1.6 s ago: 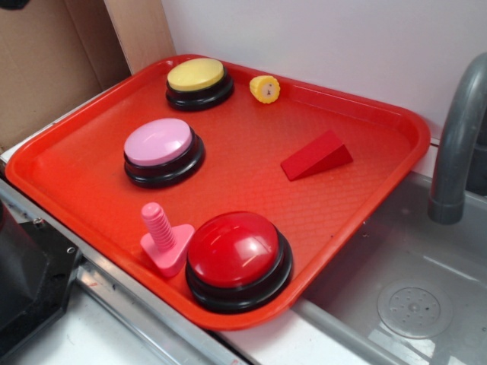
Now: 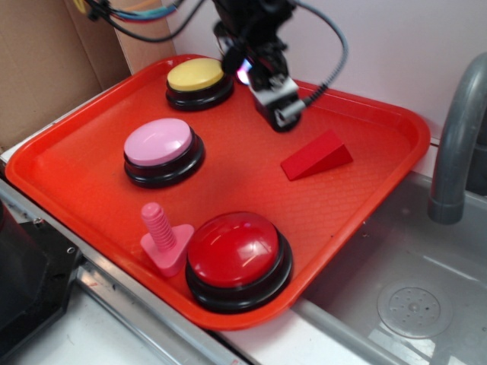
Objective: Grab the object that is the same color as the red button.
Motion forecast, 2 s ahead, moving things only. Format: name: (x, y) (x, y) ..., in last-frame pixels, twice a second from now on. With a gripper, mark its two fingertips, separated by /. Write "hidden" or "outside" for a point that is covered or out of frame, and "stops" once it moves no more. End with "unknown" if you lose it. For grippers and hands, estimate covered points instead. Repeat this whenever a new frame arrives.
red wedge block: (318, 156) (318, 156) (318, 156) (276, 132) (208, 94)
robot's right gripper: (251, 78)/(281, 112) (298, 136)/(330, 170) (325, 148)/(353, 174) (311, 153)/(333, 176) (221, 90)/(244, 107)

